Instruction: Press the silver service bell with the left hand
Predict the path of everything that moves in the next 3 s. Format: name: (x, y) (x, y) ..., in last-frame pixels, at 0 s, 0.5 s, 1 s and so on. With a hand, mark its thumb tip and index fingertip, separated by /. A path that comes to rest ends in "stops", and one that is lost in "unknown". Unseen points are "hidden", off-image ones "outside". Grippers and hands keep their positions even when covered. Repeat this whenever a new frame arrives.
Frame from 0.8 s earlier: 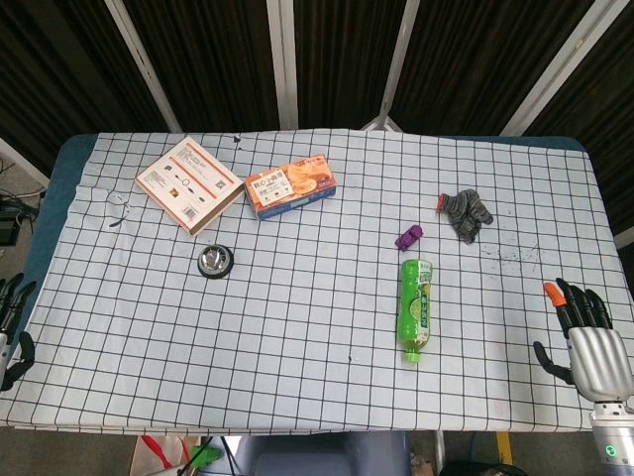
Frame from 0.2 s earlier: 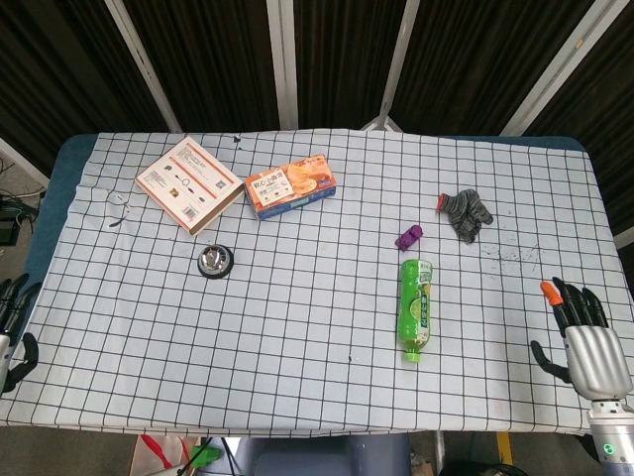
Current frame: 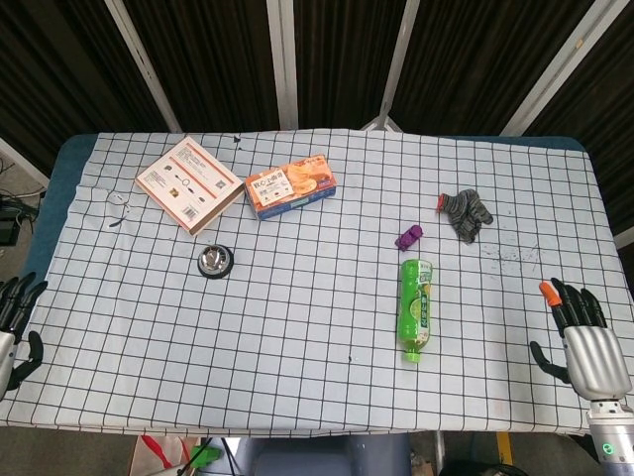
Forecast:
left hand: (33, 333)/(46, 284) (97, 292)/(114, 249) (165, 263)/(183, 225) (210, 265)/(227, 233) (220, 273)/(235, 242) (165, 285)/(180, 246) (122, 296)/(137, 249)

